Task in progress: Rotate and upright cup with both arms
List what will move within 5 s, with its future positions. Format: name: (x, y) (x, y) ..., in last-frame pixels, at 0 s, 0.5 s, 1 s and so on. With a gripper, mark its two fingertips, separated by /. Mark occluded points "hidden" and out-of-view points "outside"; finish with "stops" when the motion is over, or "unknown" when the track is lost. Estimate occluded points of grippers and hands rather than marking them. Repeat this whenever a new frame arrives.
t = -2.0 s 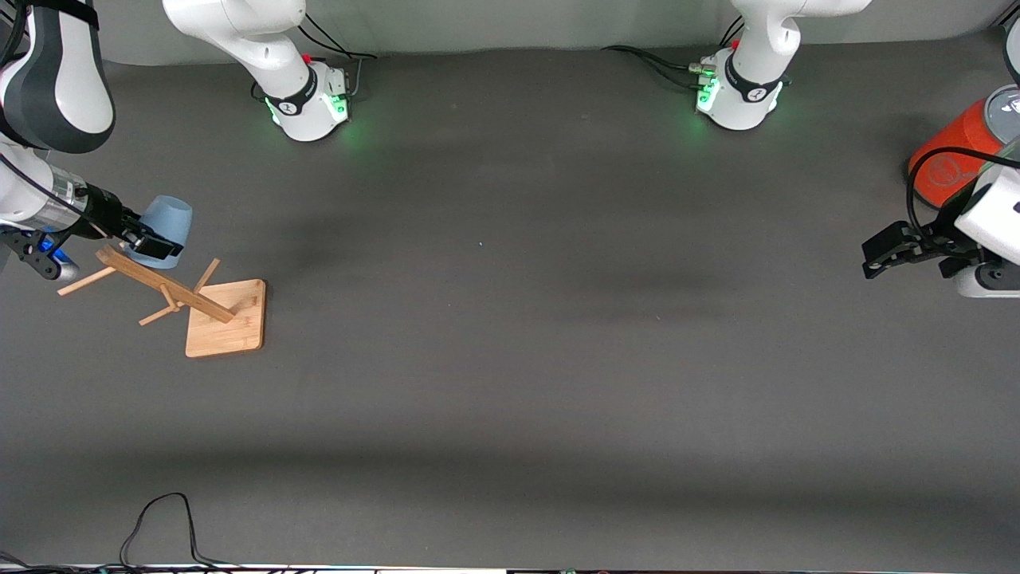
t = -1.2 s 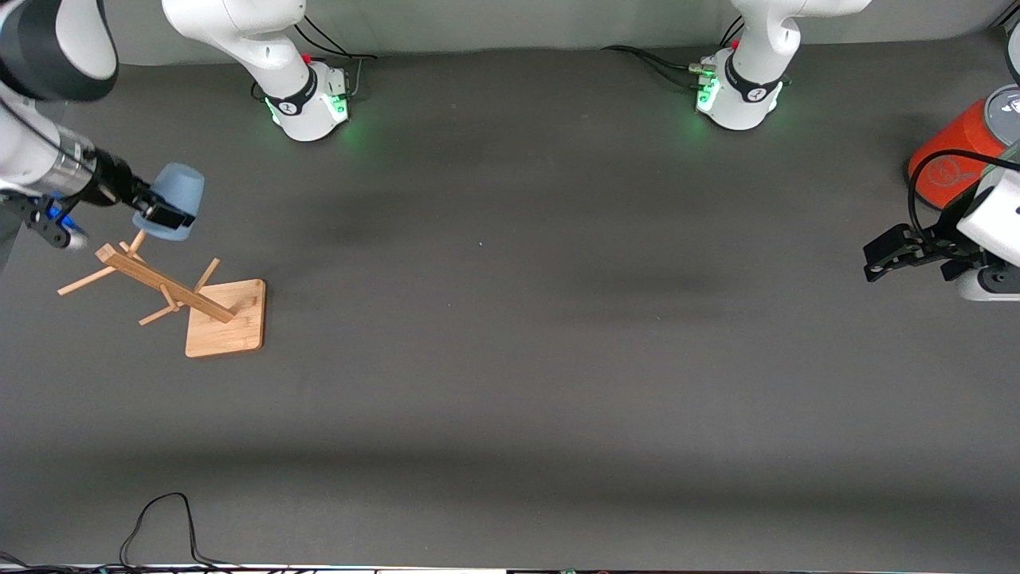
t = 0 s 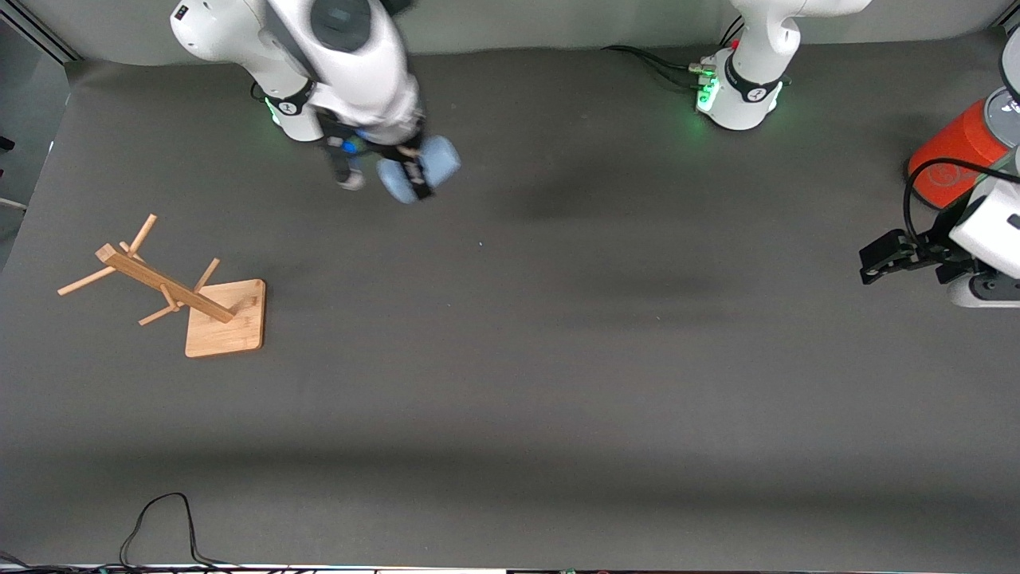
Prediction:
light blue cup: (419, 169) (517, 213) (536, 230) (551, 246) (553, 252) (553, 261) (553, 265) (553, 265) (553, 265) hidden (555, 263)
robot's left gripper: (867, 278)/(937, 278) (855, 290)/(922, 290) (851, 304)/(915, 302) (836, 329)/(897, 327) (829, 337)/(889, 336) (813, 333)/(873, 333) (765, 312)/(822, 317) (659, 285)/(714, 284) (577, 279)/(622, 275) (530, 277)/(568, 275) (521, 283)/(558, 283)
robot's right gripper: (406, 154)/(422, 192) (510, 197)/(515, 235) (542, 224)/(544, 256) (545, 236)/(545, 266) (546, 236)/(546, 272) (547, 225)/(547, 264) (503, 183)/(510, 231) (376, 179)/(404, 230) (210, 197)/(255, 236) (121, 219)/(173, 235) (96, 250)/(152, 252)

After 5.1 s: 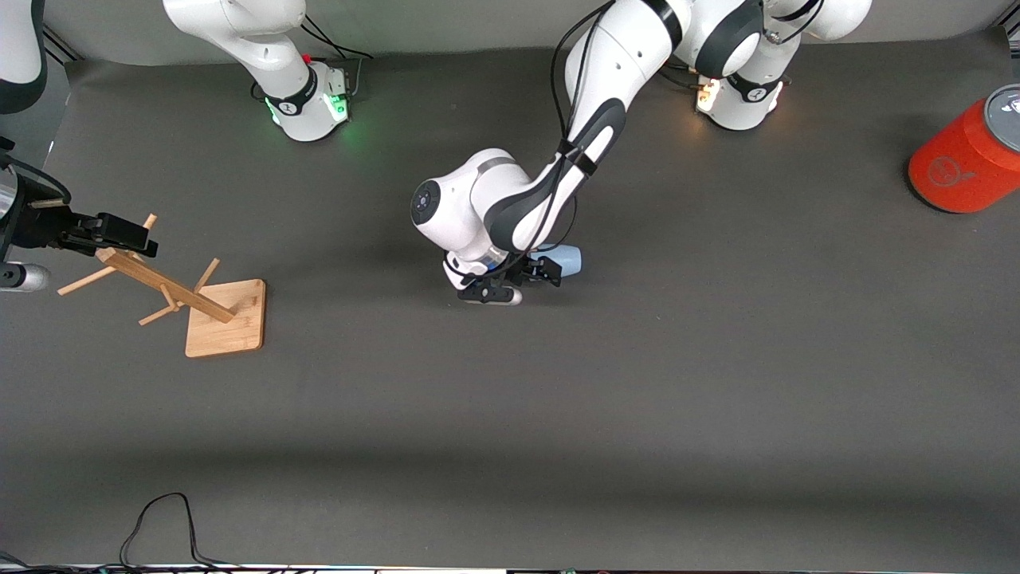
light blue cup: (555, 263) (554, 262) (554, 261) (582, 284) hidden (666, 286) (654, 300) (617, 317) (573, 318) (560, 316) (560, 314)
robot's left gripper: (521, 281)/(557, 282) (536, 263)/(559, 269) (558, 265)/(562, 266) (598, 286)/(600, 286) (690, 286)/(694, 286) (690, 287)/(694, 287) (672, 304)/(676, 304) (630, 318)/(633, 317) (589, 317)/(591, 316) (563, 318)/(581, 314) (564, 338)/(608, 325)

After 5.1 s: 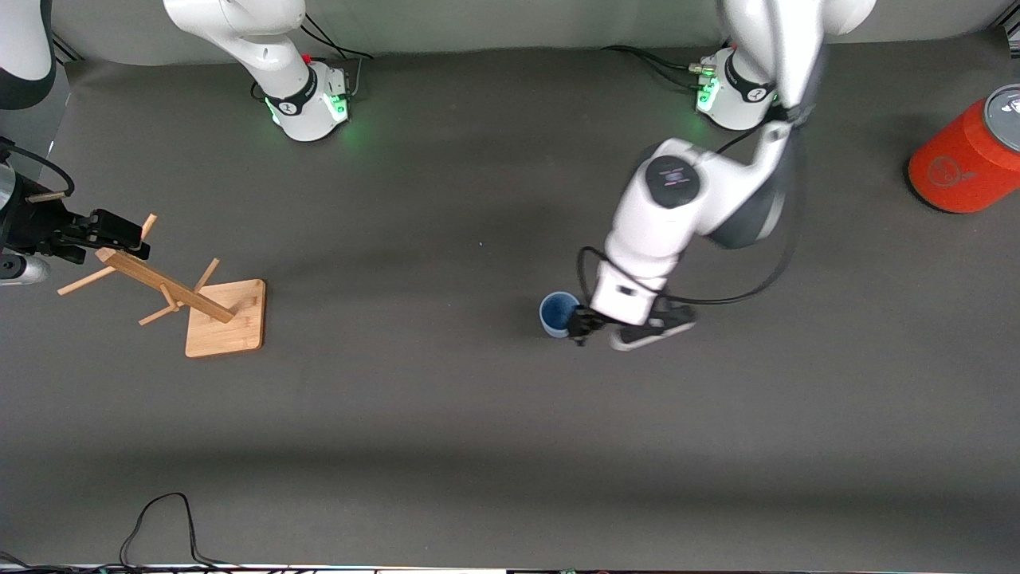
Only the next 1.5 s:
robot's left gripper: (578, 341)/(622, 326) (705, 330)/(755, 306) (821, 277)/(882, 257) (890, 228)/(957, 211)

